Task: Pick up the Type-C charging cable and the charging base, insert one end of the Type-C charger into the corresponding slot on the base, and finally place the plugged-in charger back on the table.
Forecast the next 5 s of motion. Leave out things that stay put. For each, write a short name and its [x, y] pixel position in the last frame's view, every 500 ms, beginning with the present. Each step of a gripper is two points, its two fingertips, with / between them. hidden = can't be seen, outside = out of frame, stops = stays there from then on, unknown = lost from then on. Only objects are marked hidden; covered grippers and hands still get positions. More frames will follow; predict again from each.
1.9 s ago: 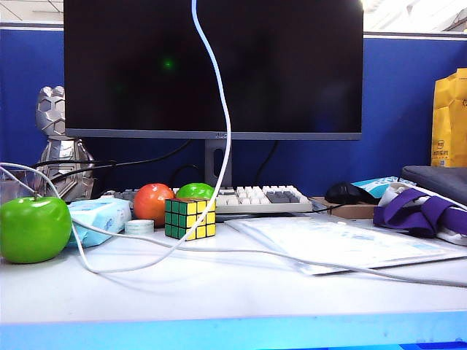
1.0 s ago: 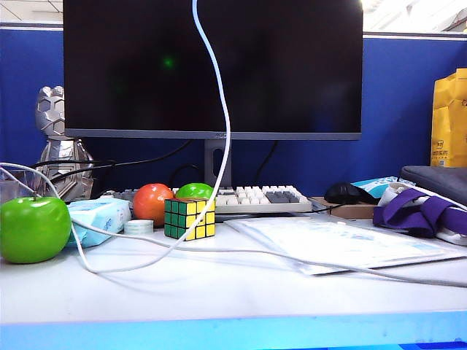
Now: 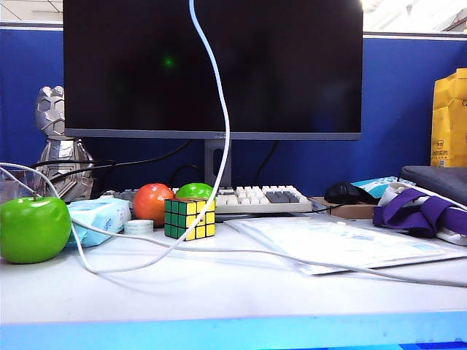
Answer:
white charging cable: [163, 184] [163, 184] [162, 184] [162, 184] [156, 194] [128, 243] stops
robot's left gripper: outside outside outside outside outside outside outside outside outside [186, 59]/[191, 51] [117, 143]/[125, 137]

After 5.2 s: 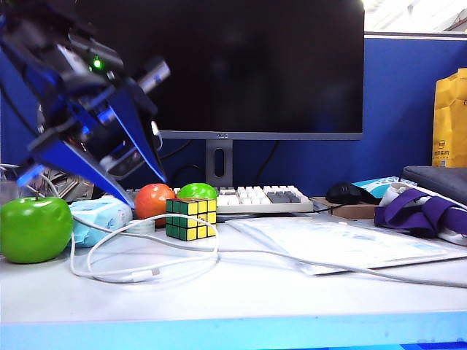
robot's left gripper: [125, 202]/[157, 176] [128, 233]/[161, 210] [123, 258]/[155, 237] [132, 274]/[163, 253] [118, 282]/[151, 263] [113, 284]/[146, 266] [124, 275]/[143, 266] [139, 267]/[155, 258] [156, 260]/[181, 240] [144, 260]/[169, 242] [142, 262]/[158, 251]

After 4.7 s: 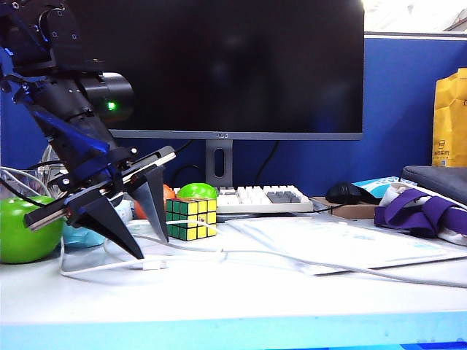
robot's left gripper: [141, 261]/[164, 244] [141, 264]/[165, 247] [160, 231]/[187, 206] [131, 252]/[166, 229] [139, 266]/[167, 243] [141, 274]/[167, 251] [150, 265]/[156, 260] [195, 215]/[196, 213] [155, 258]/[183, 230] [146, 263]/[172, 238] [144, 273]/[170, 247]

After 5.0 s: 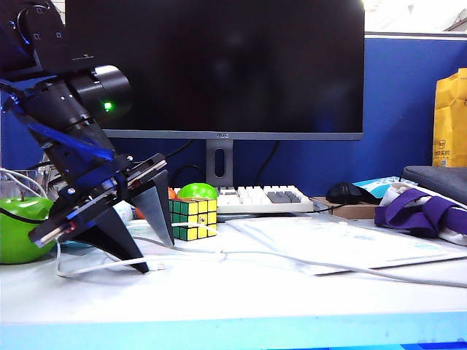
white charging cable: [129, 243] [130, 241] [129, 233] [148, 179] [166, 122] [200, 142] [160, 209] [152, 228] stops
Rubik's cube: [190, 219] [191, 219] [195, 218] [198, 218] stops
robot's left gripper: [144, 273]/[170, 247] [149, 268]/[154, 263] [156, 259]/[159, 257] [218, 108]/[219, 104] outside outside [157, 195]/[161, 193] [135, 256]/[148, 252] [145, 239]/[172, 227] [168, 253]/[189, 240] [162, 254]/[182, 242]

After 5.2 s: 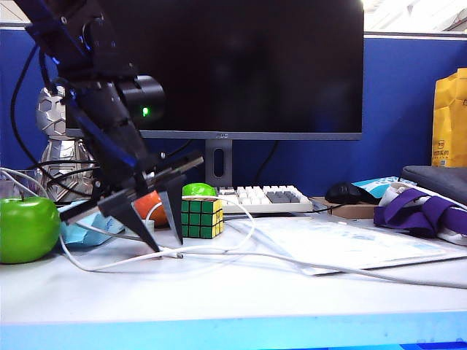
white charging cable: [152, 231] [153, 230] [153, 230] [153, 231] [153, 231] [155, 232] [157, 232] [154, 228] [148, 220] [144, 232] [144, 233]
robot's left gripper: [161, 256]/[181, 244] [169, 259]/[185, 249] [168, 259]/[184, 250] [159, 262]/[183, 249] [156, 262]/[177, 251] [172, 264]/[188, 254] [177, 259]/[180, 257] [160, 231]/[164, 229] [116, 224]/[132, 220] [115, 222]/[140, 215] [121, 246]/[146, 240]

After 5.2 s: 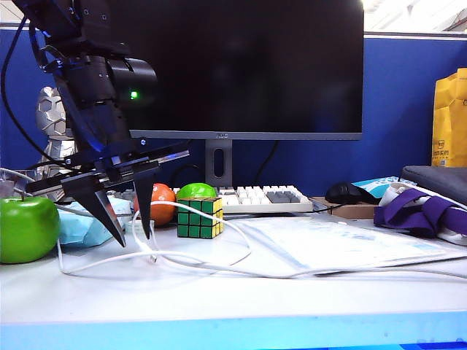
white charging cable: [144, 233] [145, 234] [146, 235] [147, 236] [148, 234] [152, 222] [164, 153] [135, 104] [101, 97] [89, 96] [92, 96]
robot's left gripper: [124, 245]/[148, 238] [123, 262]/[147, 255] [139, 263]/[163, 255] [139, 263]/[162, 255] [151, 259]/[154, 258] [153, 242]/[157, 241] [208, 55]/[211, 51] outside outside outside outside

